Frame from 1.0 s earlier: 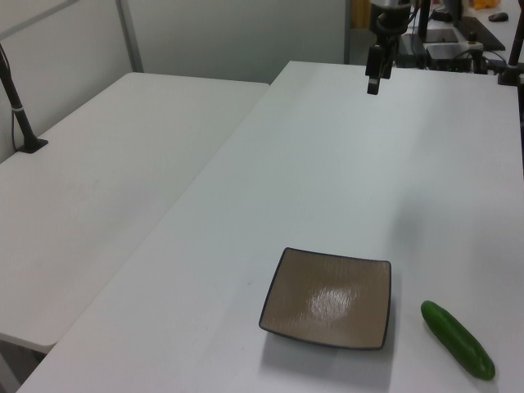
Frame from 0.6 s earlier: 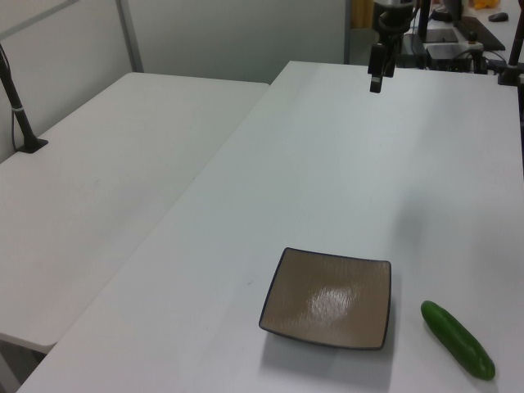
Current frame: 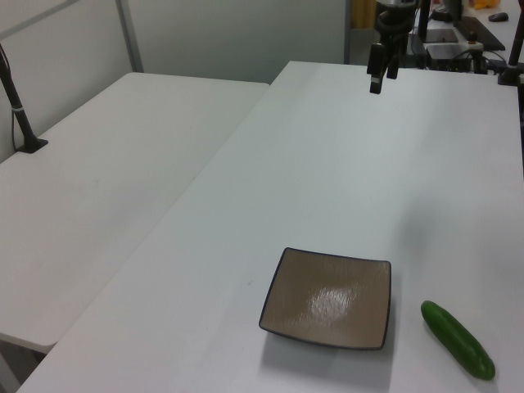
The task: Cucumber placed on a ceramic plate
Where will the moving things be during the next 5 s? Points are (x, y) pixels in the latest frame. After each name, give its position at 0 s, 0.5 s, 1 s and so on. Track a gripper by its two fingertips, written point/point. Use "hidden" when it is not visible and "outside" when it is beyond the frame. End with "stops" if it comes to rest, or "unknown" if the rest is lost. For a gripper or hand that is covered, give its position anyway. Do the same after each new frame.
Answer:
green cucumber: (458, 340) (458, 340) (458, 340) (458, 340) (458, 340) (458, 340) (458, 340) (450, 334) (420, 303) (357, 270) (327, 292)
gripper: (392, 81)/(376, 95) (432, 132)/(410, 151) (482, 217)/(463, 245) (487, 266)/(470, 297) (487, 306)/(474, 342) (477, 325)/(463, 361) (472, 331)/(458, 365) (461, 339)/(454, 355) (425, 308)/(416, 321) (364, 270)/(352, 280) (348, 269)/(321, 292)

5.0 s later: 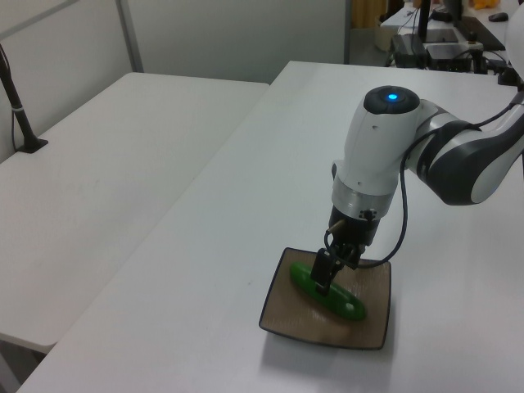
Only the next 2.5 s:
gripper: (348, 269)/(321, 292) (342, 247)/(313, 269) (355, 205)/(336, 234) (367, 134)/(350, 157) (390, 96)/(374, 113) (398, 83)/(384, 98)

